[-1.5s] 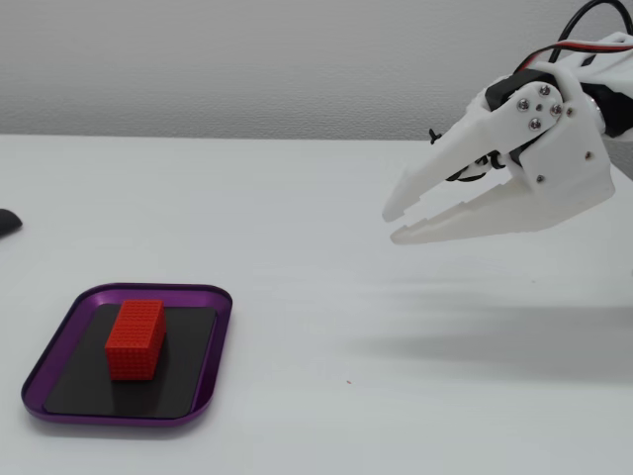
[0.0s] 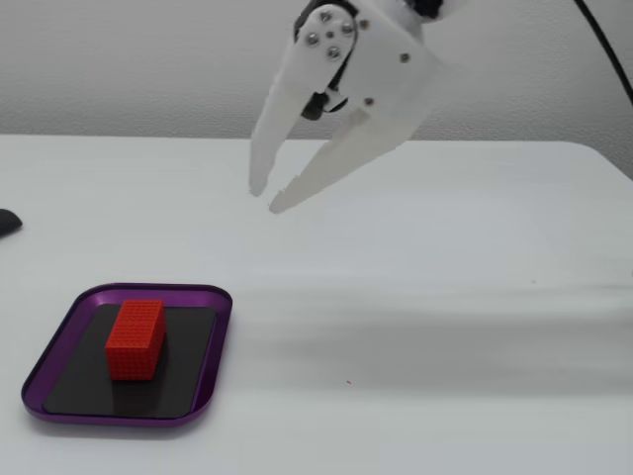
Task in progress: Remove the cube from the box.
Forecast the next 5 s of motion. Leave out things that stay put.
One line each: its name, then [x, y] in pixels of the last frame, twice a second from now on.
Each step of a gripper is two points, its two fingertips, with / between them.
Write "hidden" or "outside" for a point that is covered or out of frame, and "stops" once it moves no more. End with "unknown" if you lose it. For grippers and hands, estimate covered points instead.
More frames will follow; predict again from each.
red block: [136, 339] [136, 339] [136, 339] [135, 339] [133, 341] [130, 344] [147, 342] [151, 340] [167, 339] [161, 334] [156, 332]
purple tray with black liner: [130, 354] [130, 354] [130, 354] [130, 354] [128, 356] [123, 361] [123, 361] [124, 361] [143, 360] [147, 357] [147, 357]
white robot gripper: [255, 194]/[272, 210] [191, 224]/[238, 247] [127, 254]/[205, 284] [71, 276]/[174, 313] [62, 294]/[164, 330] [67, 351]/[167, 376] [137, 378]/[163, 387] [78, 369]/[185, 382] [107, 374]/[212, 366] [101, 323]/[205, 321] [118, 288]/[212, 288]

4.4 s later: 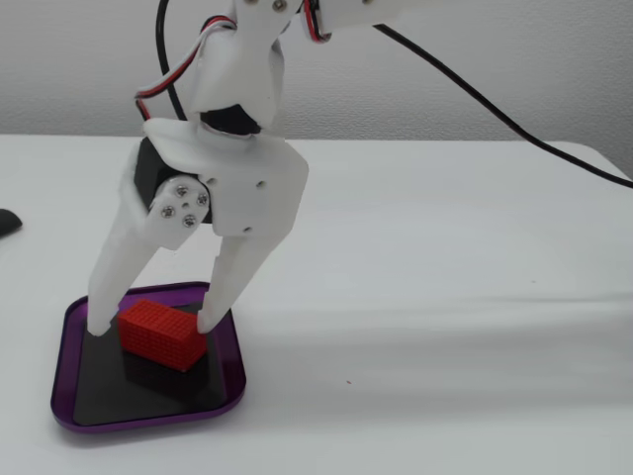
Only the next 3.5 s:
red block: [162, 334] [157, 332] [152, 332] [146, 332] [135, 332] [130, 330] [110, 318] [115, 315]
white robot gripper: [97, 332]/[203, 331] [120, 283]/[213, 284] [114, 309]/[209, 306] [108, 336]/[205, 328] [87, 334]/[185, 329] [79, 337]/[178, 336] [133, 338]/[170, 341] [111, 313]/[171, 308]

